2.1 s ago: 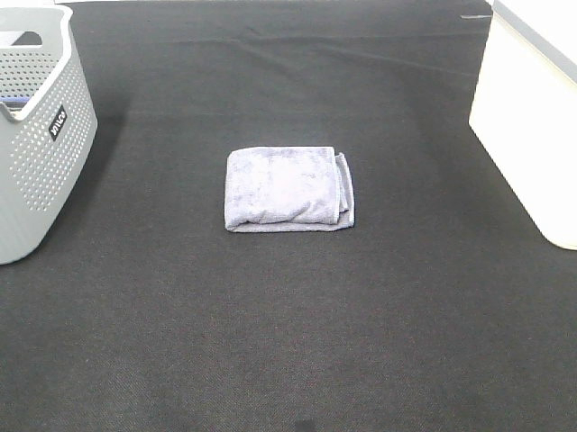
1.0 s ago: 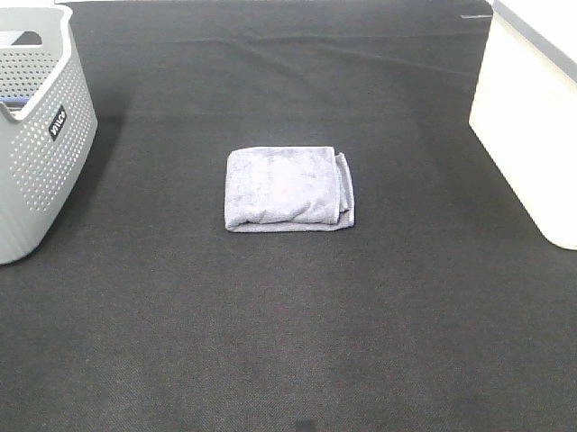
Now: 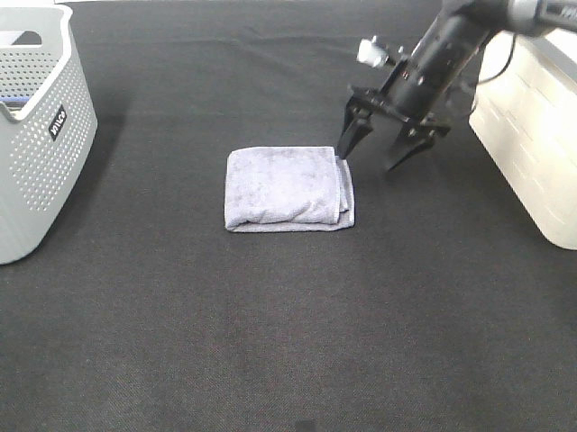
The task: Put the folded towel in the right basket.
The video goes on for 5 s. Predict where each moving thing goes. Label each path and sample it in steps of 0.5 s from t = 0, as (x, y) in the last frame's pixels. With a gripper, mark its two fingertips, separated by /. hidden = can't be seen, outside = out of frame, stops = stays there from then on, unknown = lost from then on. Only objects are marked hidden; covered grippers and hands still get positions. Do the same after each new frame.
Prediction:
folded lavender towel: (288, 190) (288, 190) (287, 190) (288, 184) (333, 110) (403, 28) hidden hidden hidden hidden hidden
black robot gripper: (341, 158)/(388, 170) (331, 172)/(364, 181) (321, 187)/(340, 191) (316, 183)/(325, 185) (343, 87)/(350, 91) outside outside outside outside (556, 13)/(561, 13) outside

